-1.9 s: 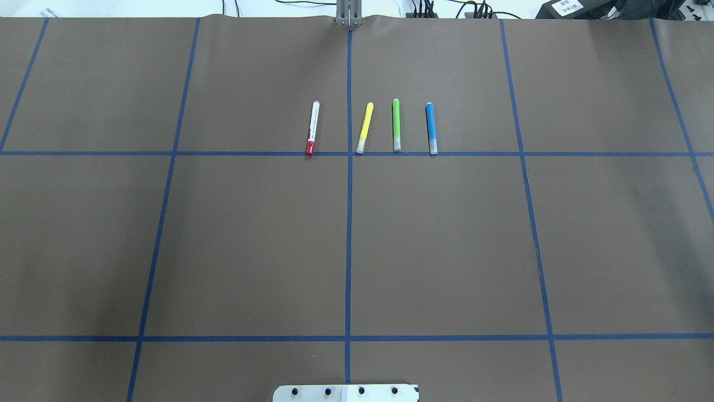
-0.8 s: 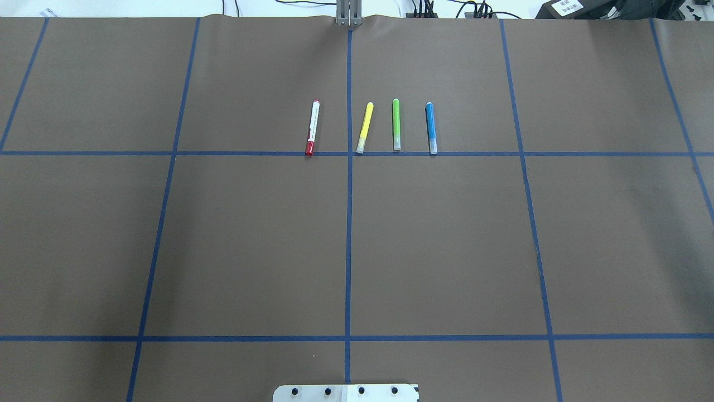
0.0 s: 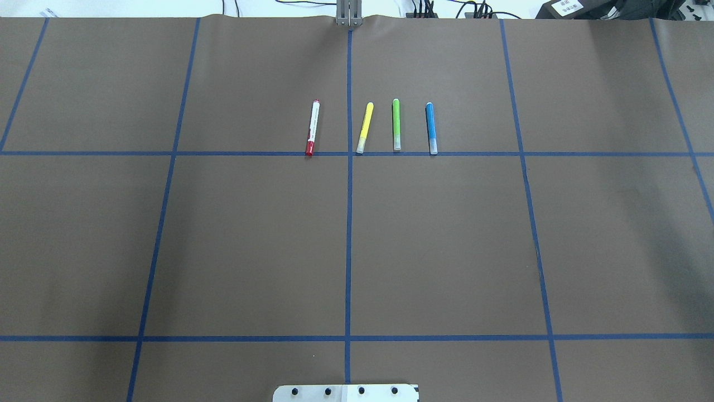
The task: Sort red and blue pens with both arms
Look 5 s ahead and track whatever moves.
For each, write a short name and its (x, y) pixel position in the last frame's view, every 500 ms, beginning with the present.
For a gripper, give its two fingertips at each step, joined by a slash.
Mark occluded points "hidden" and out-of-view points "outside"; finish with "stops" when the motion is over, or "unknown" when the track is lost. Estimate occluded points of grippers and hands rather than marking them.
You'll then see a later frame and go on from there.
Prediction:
red and white pen: (312, 128) (312, 128) (312, 128) (312, 128) (312, 128) (312, 128) (312, 128) (312, 128) (312, 128) (306, 124) (236, 97)
robot's left gripper: outside outside (46, 138)/(82, 142) (186, 132)/(223, 135) (271, 127)/(308, 130) (286, 126)/(320, 130) (293, 138)/(322, 142) (298, 144)/(323, 147) (307, 147)/(316, 148) (302, 143)/(308, 143) (237, 120)/(244, 120)
robot's right gripper: outside (697, 162)/outside (675, 164)/(712, 153) (673, 169)/(710, 158) (673, 173)/(710, 162) (672, 175)/(709, 165) (670, 178)/(706, 167) stops

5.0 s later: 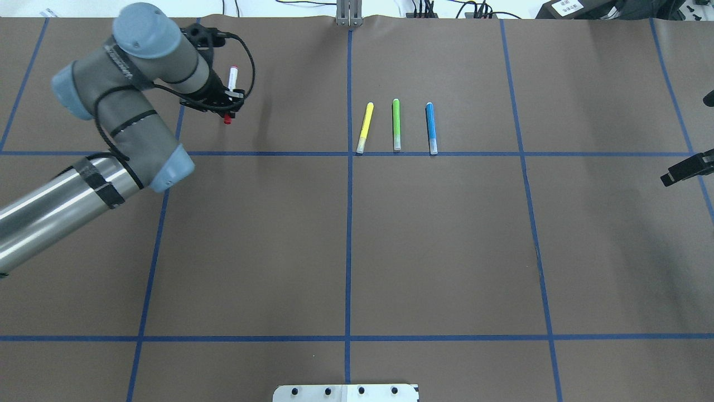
red and white pen: (230, 95) (117, 82) (10, 102) hidden hidden hidden hidden hidden hidden hidden hidden
robot's left gripper: (228, 117)/(235, 117) (113, 105)/(120, 106) outside/(6, 130) outside outside outside outside outside outside outside outside
robot's right gripper: (666, 181)/(702, 171) (666, 181)/(702, 171) (657, 183)/(695, 175) (632, 178)/(672, 174) (612, 181)/(652, 180) (598, 185)/(638, 184) (591, 183)/(631, 183) stops

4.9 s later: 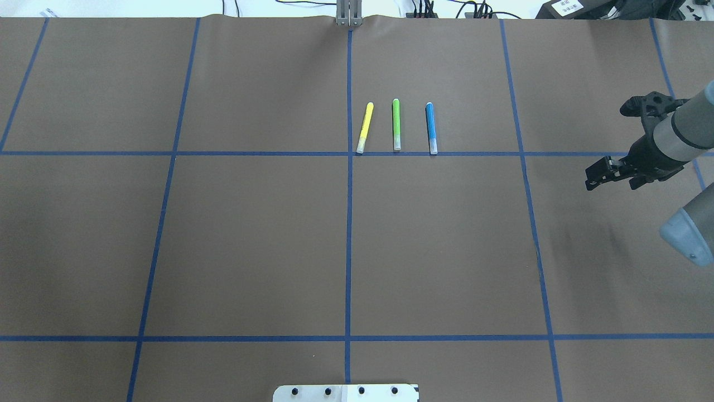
blue pen: (431, 128) (431, 128) (431, 128) (431, 128) (431, 128) (431, 128) (431, 128) (431, 128) (431, 128) (436, 126) (510, 131)
robot's right gripper: (589, 187)/(629, 185) (569, 181)/(609, 181) (488, 173)/(528, 178) (449, 147)/(487, 153) (435, 132)/(467, 137) (423, 136)/(452, 141) (424, 140)/(446, 144) (428, 143)/(445, 146) (426, 147)/(442, 150) (430, 147)/(437, 148) (476, 128)/(483, 131)

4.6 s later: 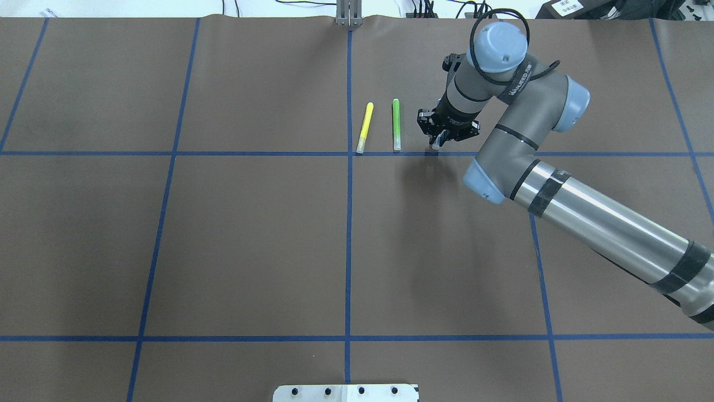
blue pen: (437, 125) (538, 133) (638, 141) (711, 147) hidden hidden hidden hidden hidden hidden hidden
robot's right gripper: (434, 142)/(441, 143) (504, 124)/(511, 126) (635, 139)/(642, 140) outside outside outside outside outside outside outside outside

